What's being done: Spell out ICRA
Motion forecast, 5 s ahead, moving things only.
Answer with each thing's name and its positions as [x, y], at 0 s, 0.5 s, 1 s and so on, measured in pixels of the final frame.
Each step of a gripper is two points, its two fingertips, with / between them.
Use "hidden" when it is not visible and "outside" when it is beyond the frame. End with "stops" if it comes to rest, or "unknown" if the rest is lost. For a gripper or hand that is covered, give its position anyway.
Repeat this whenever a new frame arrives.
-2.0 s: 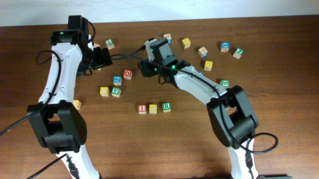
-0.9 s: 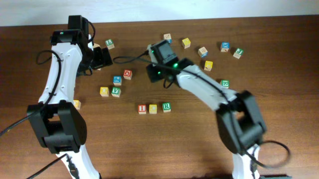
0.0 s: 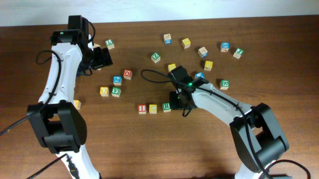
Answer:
red letter A block: hidden hidden [178, 107] [178, 107] [178, 107] [178, 107] [175, 108] [172, 108] [170, 108] stops
robot's left gripper: [87, 72]/[109, 64] [87, 72]/[109, 64] [87, 72]/[109, 64] [101, 69]/[121, 61] [123, 99]/[123, 99] [130, 110]/[130, 110] [137, 111]/[137, 111] [137, 109]/[137, 109] [140, 110]/[140, 110] [137, 112]/[137, 112] [118, 104]/[118, 104]
robot's right gripper: [175, 105]/[181, 105] [173, 106]/[179, 106] [182, 88]/[191, 89] [216, 74]/[241, 82] [209, 93]/[209, 93] [189, 102]/[189, 102] [184, 107]/[185, 107] [175, 107]/[175, 107] [173, 108]/[173, 108] [175, 108]/[175, 108] [161, 87]/[161, 87]

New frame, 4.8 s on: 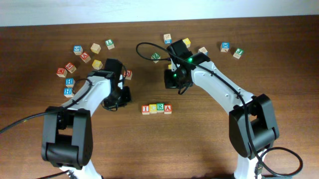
robot's left gripper: [125, 105]/[125, 105] [118, 104]/[118, 104] [110, 105]/[110, 105] [110, 105]/[110, 105] [110, 105]/[110, 105] [110, 105]/[110, 105] [112, 105]/[112, 105] [109, 104]/[109, 104] stops
robot's right gripper: [170, 85]/[170, 85] [154, 96]/[155, 96] [158, 100]/[158, 100] [158, 101]/[158, 101] [158, 103]/[158, 103] [158, 103]/[158, 103] [161, 94]/[161, 94] [152, 102]/[152, 102] stops

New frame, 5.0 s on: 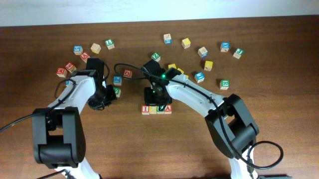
robot's left gripper: [108, 104]/[108, 104] [109, 105]/[109, 105] [125, 105]/[125, 105] [137, 106]/[137, 106] [138, 107]/[138, 107] [138, 107]/[138, 107] [135, 114]/[135, 114] [138, 109]/[138, 109] [137, 110]/[137, 110] [136, 109]/[136, 109] [134, 109]/[134, 109]
robot's right gripper: [151, 103]/[151, 103] [150, 102]/[150, 102] [187, 102]/[187, 102] [172, 108]/[172, 109] [170, 108]/[170, 108] [170, 109]/[170, 109] [169, 108]/[169, 108] [169, 108]/[170, 108] [169, 106]/[169, 106] [169, 106]/[171, 106] [175, 108]/[178, 108]

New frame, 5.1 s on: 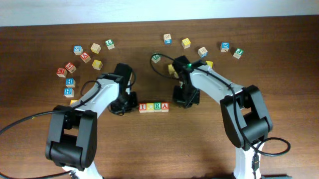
robot's left gripper: [131, 111]/[131, 111] [100, 95]/[110, 93] [91, 109]/[117, 104] stops
robot's right gripper: [180, 106]/[182, 107] [205, 100]/[218, 102] [200, 112]/[229, 112] [200, 112]/[229, 113] [209, 102]/[237, 106] [230, 112]/[255, 116] [224, 107]/[249, 106] [224, 105]/[248, 103] [215, 111]/[241, 106] [219, 109]/[244, 106] [219, 109]/[244, 106]

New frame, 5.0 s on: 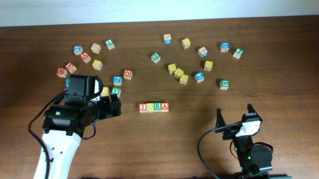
robot's left gripper: [91, 110]/[117, 104] [90, 112]/[117, 106] [89, 101]/[114, 96] [90, 115]/[115, 116] [89, 112]/[115, 114] [75, 113]/[102, 109] [76, 115]/[103, 112] stops

